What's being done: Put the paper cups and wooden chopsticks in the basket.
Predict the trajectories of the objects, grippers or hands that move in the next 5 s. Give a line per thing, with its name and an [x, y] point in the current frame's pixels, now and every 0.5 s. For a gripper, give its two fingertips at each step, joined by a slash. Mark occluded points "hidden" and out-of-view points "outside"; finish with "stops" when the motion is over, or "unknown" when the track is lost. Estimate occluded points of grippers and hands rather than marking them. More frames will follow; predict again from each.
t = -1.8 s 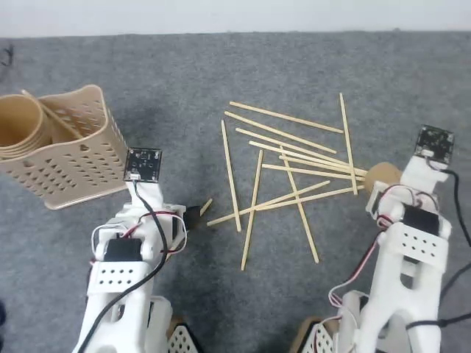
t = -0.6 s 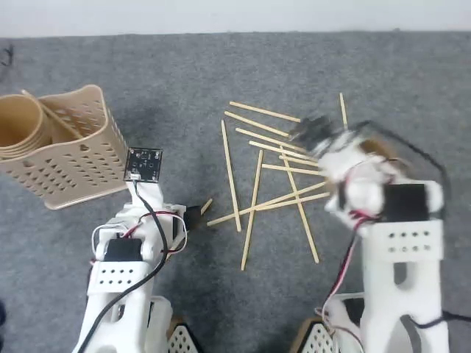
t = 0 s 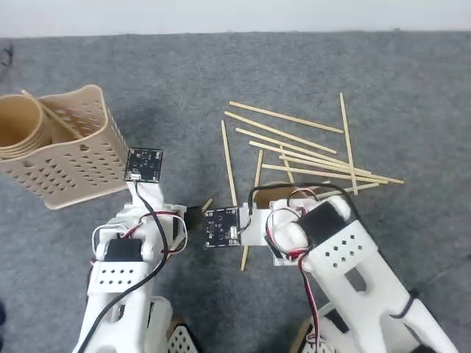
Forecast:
brown paper cup: [280, 211] [283, 221] [281, 231] [283, 231] [285, 229] [276, 227] [254, 181] [134, 121] [19, 76] [18, 95] [12, 118]
left gripper: [175, 215]/[201, 212] [175, 215]/[201, 212] [176, 210]/[204, 206] [205, 214]/[235, 215] [242, 219]/[272, 227] [250, 223]/[263, 227] [224, 174]/[238, 175] [109, 123]/[119, 122] [0, 88]/[6, 86] [1, 99]/[12, 101] outside
right gripper: [281, 241]/[281, 204] [281, 247]/[283, 207] [298, 204]/[311, 158] [328, 197]/[346, 169] [361, 200]/[384, 195] [367, 202]/[389, 202] [363, 204]/[384, 203] [361, 205]/[382, 204] [361, 206]/[381, 204] [358, 207]/[378, 205] [347, 212]/[366, 208]

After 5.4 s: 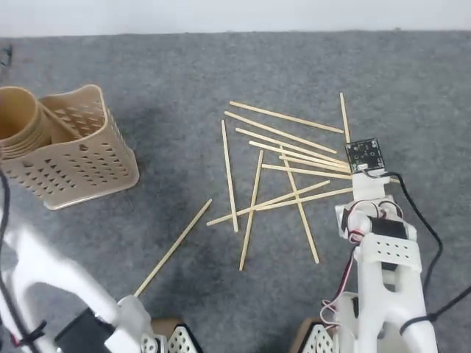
brown paper cup: [15, 121] [14, 121] [19, 124] [24, 127] [41, 127] [77, 122] [113, 117] [115, 115] [109, 115] stops
beige plastic basket: [70, 149] [70, 149] [72, 149] [74, 149] [87, 147] [117, 143] [146, 138] stops
stack of paper cups: [21, 129] [21, 129] [25, 132] [29, 134] [45, 133] [80, 129] [115, 125] [118, 122] [111, 121] stops
wooden chopstick: [66, 126] [66, 126] [70, 127] [74, 129] [90, 128] [124, 127] [157, 126] [163, 121] [156, 121] stops
left gripper: outside [6, 122]/[31, 114] [9, 125]/[34, 118] [13, 129]/[37, 121] [29, 129]/[54, 122] [64, 124]/[91, 119] [100, 120]/[128, 116] [82, 106]/[113, 97] [33, 131]/[71, 116] [15, 216]/[48, 198] [11, 279]/[37, 262]
right gripper: [346, 213]/[365, 208] [346, 213]/[365, 208] [346, 213]/[365, 208] [346, 213]/[365, 208] [346, 213]/[365, 208] [346, 213]/[365, 208] [346, 213]/[365, 208] [346, 213]/[365, 208] [324, 215]/[340, 204] [269, 221]/[277, 190] [216, 227]/[216, 190]

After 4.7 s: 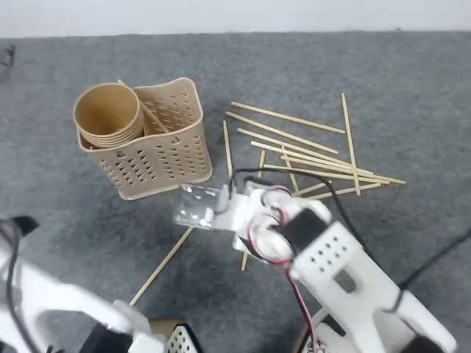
wooden chopstick: [170, 254] [170, 254] [170, 254] [156, 246] [162, 235] [169, 140] [175, 46] [168, 56] [163, 76] [163, 110] [163, 138]
left gripper: [7, 243]/[38, 223] [13, 303]/[37, 288] [26, 318]/[44, 304] [35, 316]/[52, 303] [35, 316]/[52, 303] [38, 315]/[54, 302] [40, 315]/[57, 302] [42, 314]/[59, 301] stops
right gripper: [246, 222]/[250, 182] [196, 229]/[193, 196] [196, 234]/[188, 207] [189, 240]/[187, 235] [190, 233]/[188, 227] [181, 142]/[184, 137] [171, 51]/[180, 47] [171, 77]/[180, 72] [192, 98]/[202, 92] [244, 112]/[256, 103] [283, 133]/[298, 122]

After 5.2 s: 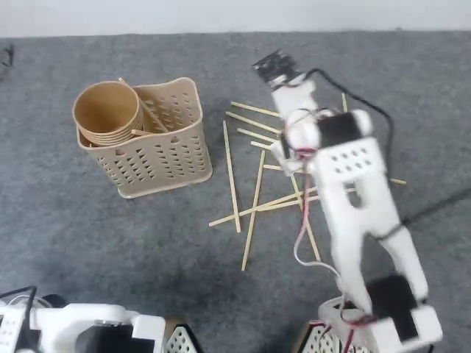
wooden chopstick: [231, 176] [231, 176] [231, 176] [231, 176] [231, 176] [231, 176] [231, 176] [238, 178] [246, 180] [254, 182] [263, 190]
right gripper: [278, 153]/[296, 143] [240, 174]/[256, 162] [225, 179]/[241, 167] [225, 176]/[240, 164] [225, 189]/[240, 177] [226, 207]/[241, 193] [227, 225]/[241, 210] [239, 221]/[251, 207] [253, 211]/[263, 200] [268, 201]/[274, 193] [281, 210]/[289, 200]

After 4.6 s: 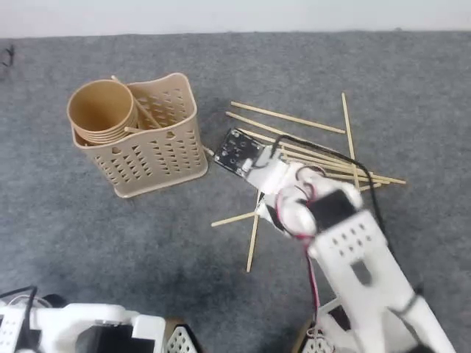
wooden chopstick: [256, 182] [264, 192] [272, 201] [272, 201] [271, 198] [269, 193] [272, 178] [282, 150] [293, 121] [212, 77] [124, 57]
wooden chopstick: [274, 208] [274, 207] [274, 207] [274, 207] [275, 204] [276, 199] [276, 200] [273, 209] [271, 219] [261, 231] [256, 238]
wooden chopstick: [257, 211] [257, 211] [257, 211] [257, 211] [256, 212] [254, 213] [252, 213] [250, 212] stops
wooden chopstick: [321, 199] [321, 199] [321, 199] [321, 199] [320, 202] [320, 206] [316, 208] [308, 209] [300, 210] stops
wooden chopstick: [301, 204] [301, 204] [301, 204] [301, 204] [302, 204] [305, 202] [310, 206] [319, 218] [327, 229] [302, 259] [311, 268]
right gripper: [271, 199]/[277, 191] [283, 213]/[292, 202] [296, 228]/[308, 213] [281, 217]/[293, 199] [279, 210]/[288, 193] [286, 205]/[291, 194] [289, 187]/[292, 180] [287, 149]/[292, 144] [284, 112]/[292, 108] [195, 68]/[205, 63] [100, 47]/[109, 40]

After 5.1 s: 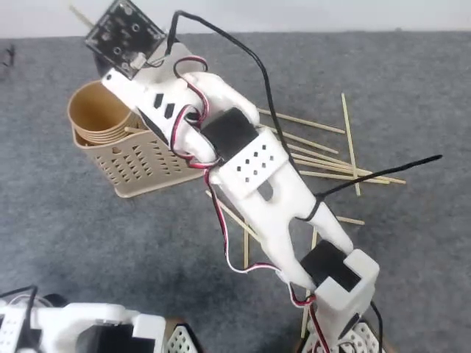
wooden chopstick: [125, 57] hidden [152, 111] stops
wooden chopstick: [256, 238] [256, 238] [256, 238] [256, 238] [256, 238] [256, 238] [257, 237] [239, 213] [173, 118] [134, 72] [146, 82]
wooden chopstick: [311, 268] [311, 268] [311, 268] [311, 268] [311, 268] [311, 268] [313, 267] [322, 265] stops
right gripper: [101, 46]/[110, 39] [109, 69]/[134, 50] [196, 110]/[216, 93] [226, 174]/[246, 156] [249, 228]/[268, 209] [246, 239]/[262, 222] [247, 234]/[254, 228] [238, 216]/[243, 210] [191, 132]/[197, 123] [147, 83]/[153, 75] [138, 74]/[151, 56]

